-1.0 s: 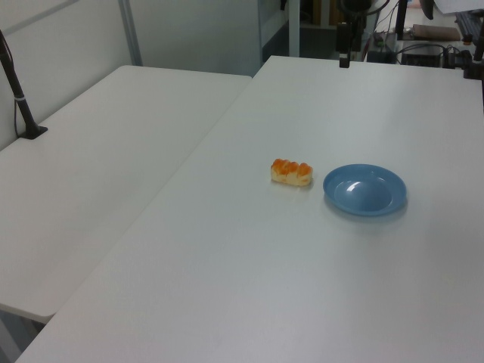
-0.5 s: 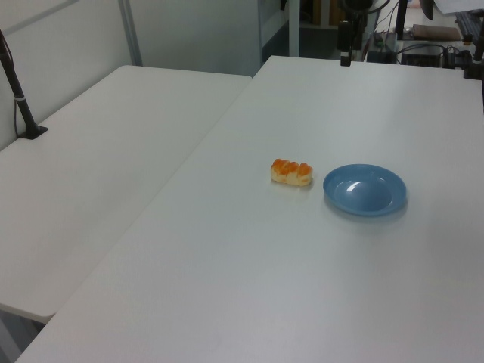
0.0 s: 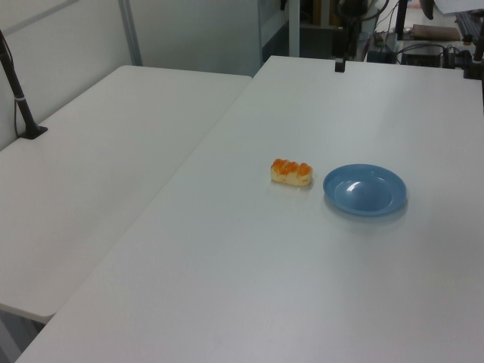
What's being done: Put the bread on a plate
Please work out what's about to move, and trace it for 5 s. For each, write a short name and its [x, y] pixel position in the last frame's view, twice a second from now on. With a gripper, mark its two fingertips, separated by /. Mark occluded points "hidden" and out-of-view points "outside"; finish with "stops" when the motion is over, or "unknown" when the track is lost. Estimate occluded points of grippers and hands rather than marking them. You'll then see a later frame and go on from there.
bread roll: [291, 172] [291, 172] [291, 172] [291, 172] [299, 170] [319, 160] [346, 170] [358, 185] stops
gripper: [351, 56]/[340, 71] [324, 90]/[313, 105] [302, 139]/[291, 157] [296, 161]/[286, 180] [292, 176]/[287, 186] [304, 157]/[299, 166] [349, 171]/[346, 180] [358, 183]/[355, 194] [359, 172]/[353, 191] [349, 119]/[341, 137] [353, 64]/[342, 80]

